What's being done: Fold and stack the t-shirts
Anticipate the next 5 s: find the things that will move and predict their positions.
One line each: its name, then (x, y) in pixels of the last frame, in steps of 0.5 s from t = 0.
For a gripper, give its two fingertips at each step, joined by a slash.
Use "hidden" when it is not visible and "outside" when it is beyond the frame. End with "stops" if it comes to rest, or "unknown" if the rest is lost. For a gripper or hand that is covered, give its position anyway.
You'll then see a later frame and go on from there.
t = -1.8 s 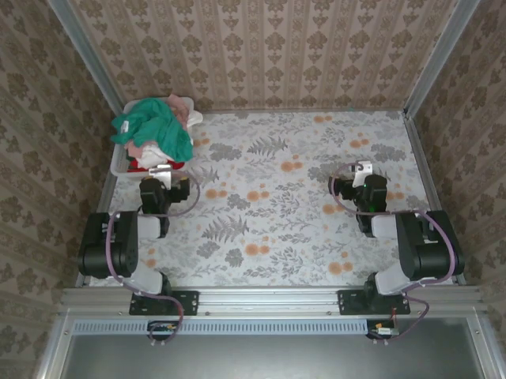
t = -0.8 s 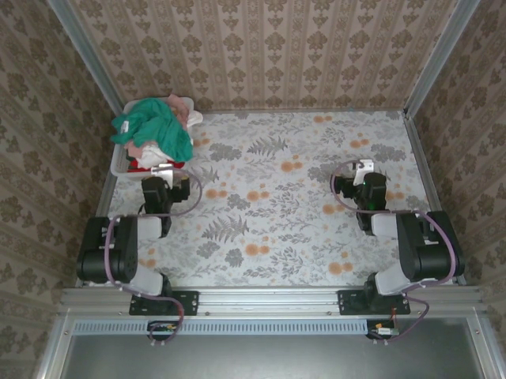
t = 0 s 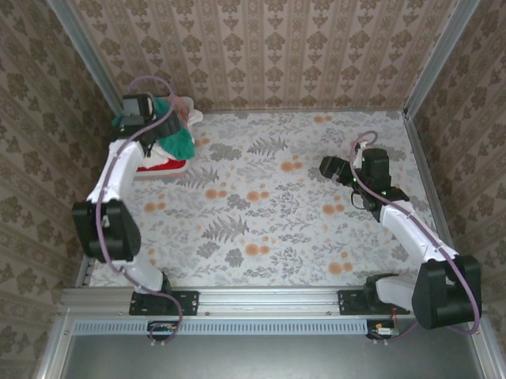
green t-shirt: (154, 128) (154, 128) (155, 117) (183, 89) (251, 120) (292, 198) (290, 206) (291, 204) (292, 199) (287, 190) (281, 180)
robot's left gripper: (146, 130)/(171, 123) (161, 137)/(169, 136) (163, 105)/(164, 105) (156, 45)/(158, 45) (237, 51)/(238, 51) (196, 163)/(221, 156) (210, 160)/(237, 163) (202, 175)/(226, 174) (214, 185)/(239, 187) (235, 198)/(259, 199) (179, 171)/(204, 166)
robot's right gripper: (324, 163)/(348, 171) (321, 170)/(345, 176) (320, 172)/(344, 177) (318, 172)/(342, 177) (324, 167)/(348, 169) (316, 181)/(338, 185) (276, 198)/(295, 193) (280, 184)/(285, 182) (281, 155)/(282, 155) (289, 145)/(290, 145) (286, 72)/(287, 72)

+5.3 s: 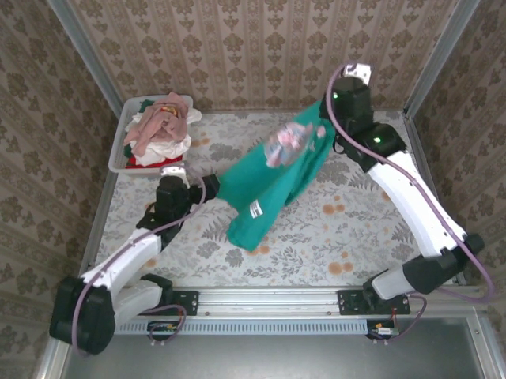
green t-shirt: (277, 174) (287, 213) (284, 211) (269, 197) (260, 191) (260, 191) (263, 189) (267, 186) (272, 182) stops
robot's left gripper: (187, 183)/(212, 177) (207, 204)/(231, 203) (230, 237)/(244, 240) (214, 191)/(215, 191) (193, 195)/(217, 193) (195, 221)/(209, 219) (205, 211)/(206, 211) (200, 201)/(203, 200) (229, 215)/(246, 218) (252, 222)/(266, 227) (263, 222)/(278, 230)
robot's right gripper: (337, 93)/(341, 94) (332, 175)/(358, 181) (334, 205)/(357, 213) (326, 206)/(344, 212) (306, 228)/(316, 229) (305, 225)/(320, 225) (309, 216)/(312, 215) (299, 161)/(302, 161) (307, 173)/(323, 172) (300, 192)/(310, 193) (299, 192)/(304, 192)

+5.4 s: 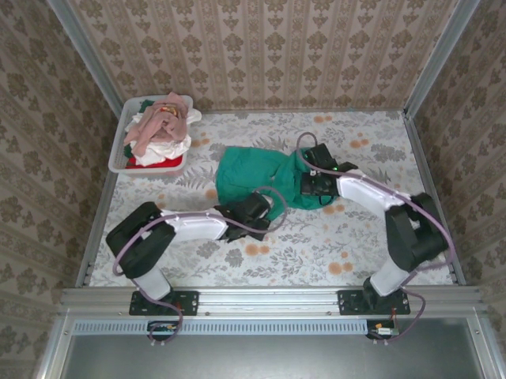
green t-shirt: (270, 180) (266, 140) (261, 99) (269, 89) (281, 150) (285, 171) (285, 171) (277, 179) (277, 188) (276, 191) (275, 194)
robot's left gripper: (262, 226)/(262, 226) (194, 168)/(195, 168) (180, 50)/(180, 50) (175, 46)/(175, 46) (215, 193)/(219, 194) (209, 187)/(223, 188) (243, 199)/(252, 198) (215, 216)/(225, 214) (205, 197)/(220, 195) (214, 189)/(227, 187) (207, 219)/(219, 217)
robot's right gripper: (309, 188)/(309, 188) (357, 166)/(358, 166) (336, 80)/(337, 80) (381, 44)/(381, 44) (358, 181)/(367, 183) (325, 182)/(342, 183) (302, 188)/(316, 190) (288, 206)/(303, 207) (301, 159)/(318, 162) (309, 133)/(323, 134) (318, 168)/(332, 168)

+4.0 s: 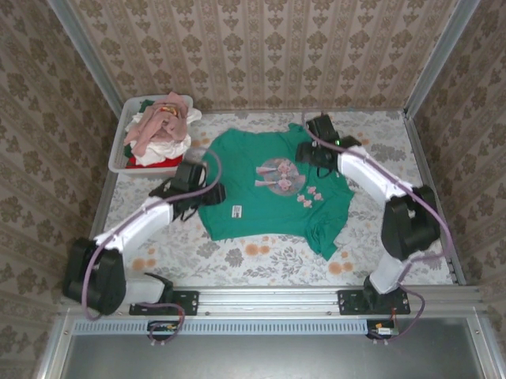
green t-shirt: (277, 188) (276, 191) (275, 194) (274, 197) (274, 201) (275, 204) (275, 206) (275, 206) (276, 205) (277, 203) (280, 201)
robot's left gripper: (205, 196)/(220, 194) (214, 189)/(227, 188) (206, 219)/(219, 218) (201, 204)/(215, 201) (220, 189)/(234, 187) (219, 195)/(233, 193) (219, 199)/(233, 197) (218, 199)/(232, 197) stops
robot's right gripper: (301, 157)/(318, 161) (309, 133)/(324, 134) (318, 168)/(332, 169) (316, 204)/(330, 204) (315, 157)/(330, 159) (307, 141)/(319, 143) (306, 146)/(317, 149) (316, 145)/(317, 146) (296, 130)/(314, 126) (315, 141)/(328, 142) (327, 149)/(341, 149)

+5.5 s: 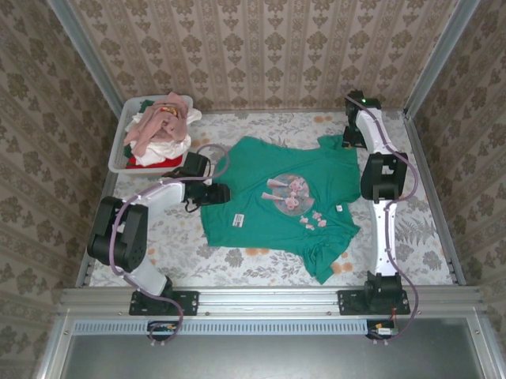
green t-shirt: (283, 200) (285, 195) (286, 190) (288, 186) (288, 186) (288, 186) (288, 186) (288, 188) (285, 189) (271, 194) (269, 195)
robot's left gripper: (212, 200)/(226, 198) (233, 177)/(249, 178) (220, 182)/(237, 181) (217, 173)/(233, 171) (225, 185)/(247, 187) (213, 205)/(235, 204) (210, 206)/(234, 205) (209, 207)/(233, 205) (202, 204)/(226, 200) (183, 210)/(208, 202) (210, 143)/(234, 139)
robot's right gripper: (351, 148)/(367, 150) (315, 167)/(332, 170) (312, 157)/(329, 162) (302, 140)/(319, 145) (315, 178)/(335, 179) (312, 251)/(327, 250) (314, 250)/(316, 250) (295, 245)/(303, 244) (314, 199)/(330, 202) (326, 215)/(344, 220) (304, 156)/(320, 160)

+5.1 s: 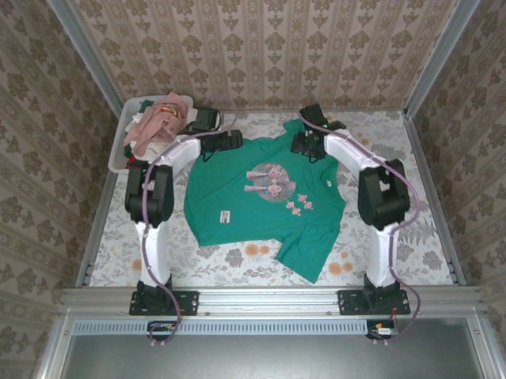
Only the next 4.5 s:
green t-shirt: (269, 195) (269, 196) (269, 197) (269, 197) (269, 197) (269, 197) (269, 197) (269, 197) (275, 191) (281, 187)
robot's left gripper: (214, 145)/(237, 141) (202, 151)/(222, 146) (202, 154)/(223, 149) (206, 140)/(228, 138) (210, 150)/(234, 150) (209, 147)/(231, 146) (215, 137)/(234, 135) (212, 137)/(236, 136) (211, 163)/(236, 164) (209, 174)/(234, 176)
robot's right gripper: (298, 149)/(312, 153) (310, 155)/(324, 160) (319, 161)/(334, 166) (302, 133)/(317, 136) (297, 136)/(311, 139) (307, 125)/(318, 131) (300, 137)/(314, 142) (289, 154)/(299, 155) (294, 138)/(305, 142) (299, 126)/(313, 131)

